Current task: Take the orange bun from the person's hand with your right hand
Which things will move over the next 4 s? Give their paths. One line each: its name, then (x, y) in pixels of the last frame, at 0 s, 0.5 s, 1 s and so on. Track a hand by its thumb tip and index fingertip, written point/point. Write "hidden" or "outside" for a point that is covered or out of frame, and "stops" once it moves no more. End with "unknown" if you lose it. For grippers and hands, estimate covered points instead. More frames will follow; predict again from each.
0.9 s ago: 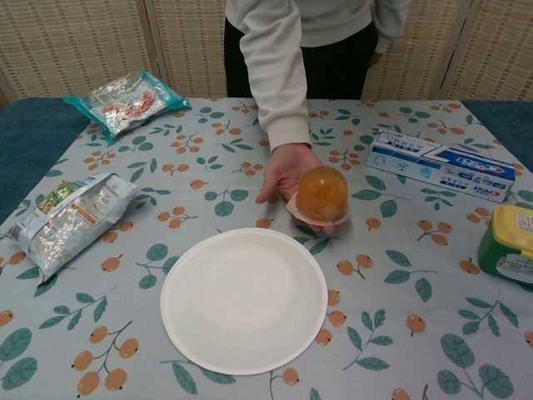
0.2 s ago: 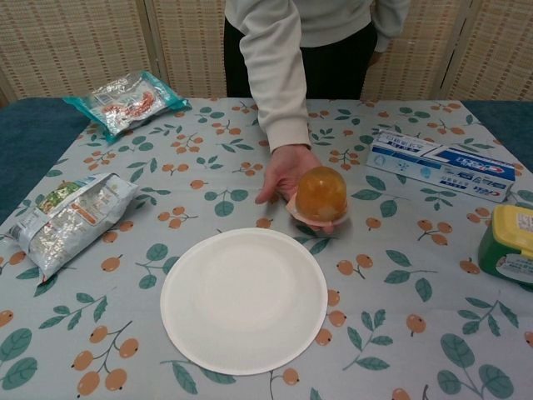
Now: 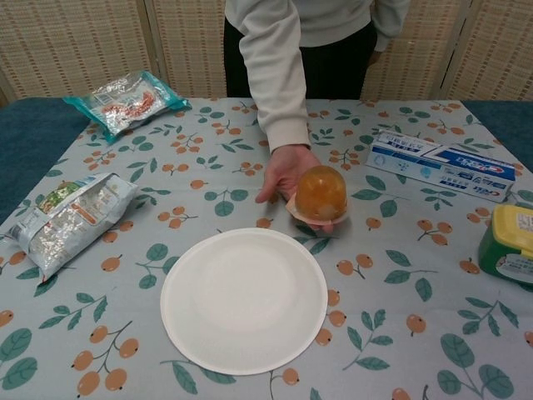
orange dome-shaped bun: (320, 197) (316, 198) (316, 197) (314, 194) (320, 175) (373, 143) (396, 178) (385, 190) (385, 190)
robot hand: outside (455, 174)/(396, 94) (356, 197)/(304, 130) (327, 207)/(289, 165) (318, 189)/(293, 161) (366, 152)/(347, 131) (389, 188)/(372, 168) (407, 163)/(370, 107) outside
person's outstretched hand: (257, 201)/(316, 227) (253, 201)/(312, 228) (251, 202)/(311, 228) (249, 203)/(310, 226) (247, 201)/(310, 222) (249, 197)/(315, 217) (248, 195)/(316, 217) (247, 194)/(314, 217) (244, 192)/(311, 214)

